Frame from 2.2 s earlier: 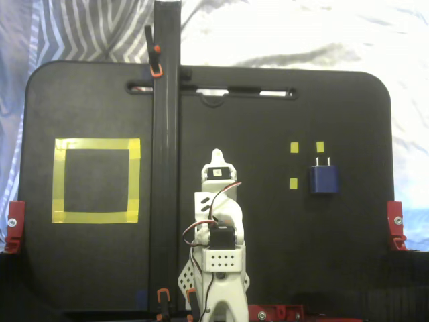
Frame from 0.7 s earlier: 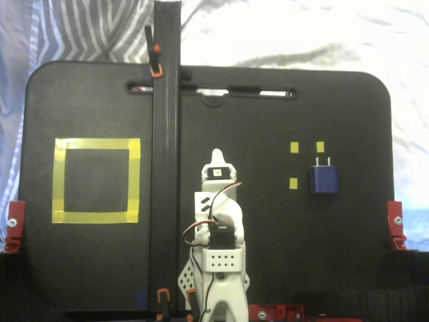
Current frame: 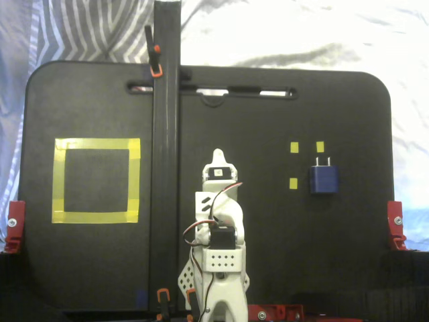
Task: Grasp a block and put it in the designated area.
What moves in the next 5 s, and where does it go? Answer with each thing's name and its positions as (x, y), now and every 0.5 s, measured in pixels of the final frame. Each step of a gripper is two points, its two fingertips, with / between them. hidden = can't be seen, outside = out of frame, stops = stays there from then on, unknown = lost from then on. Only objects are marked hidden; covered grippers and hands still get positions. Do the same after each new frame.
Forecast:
white robot gripper: (218, 150)/(218, 153) (218, 150)/(218, 153) (222, 150)/(222, 154) (234, 138)/(236, 141) (252, 135)/(255, 136) (291, 162)/(295, 162) (325, 179)/(330, 178) (320, 180)/(338, 181) (306, 178)/(339, 180) (298, 179)/(339, 180) (294, 181)/(339, 180)

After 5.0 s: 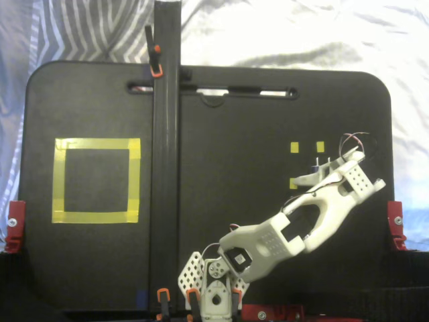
blue plug charger: (324, 178) (324, 178) (322, 176) (318, 170) (288, 144) (252, 129) hidden hidden hidden hidden hidden
white robot gripper: (294, 181)/(339, 180) (308, 183)/(339, 181) (306, 181)/(337, 179) (302, 176)/(333, 173) (272, 147)/(303, 148) (223, 130)/(254, 133) (163, 134)/(195, 136) (122, 155)/(153, 153) (103, 170)/(133, 167) (90, 184)/(119, 180) (90, 184)/(119, 180)

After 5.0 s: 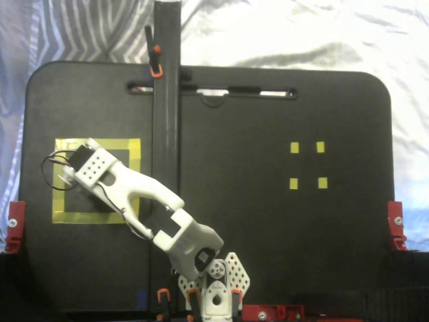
white robot gripper: (90, 184)/(119, 180) (79, 190)/(119, 180) (81, 188)/(119, 178) (96, 175)/(129, 164) (110, 162)/(138, 149) (148, 126)/(166, 117) (209, 80)/(215, 80) (231, 84)/(234, 85) (229, 102)/(230, 105) (225, 117)/(225, 121) (221, 128)/(221, 132)

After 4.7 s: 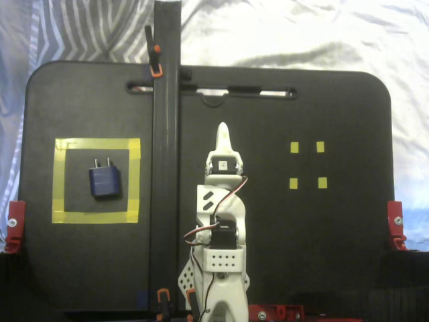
white robot gripper: (223, 123)/(223, 127) (220, 131)/(220, 135) (219, 137)/(219, 141) (218, 143)/(218, 147) (217, 149)/(217, 153) stops

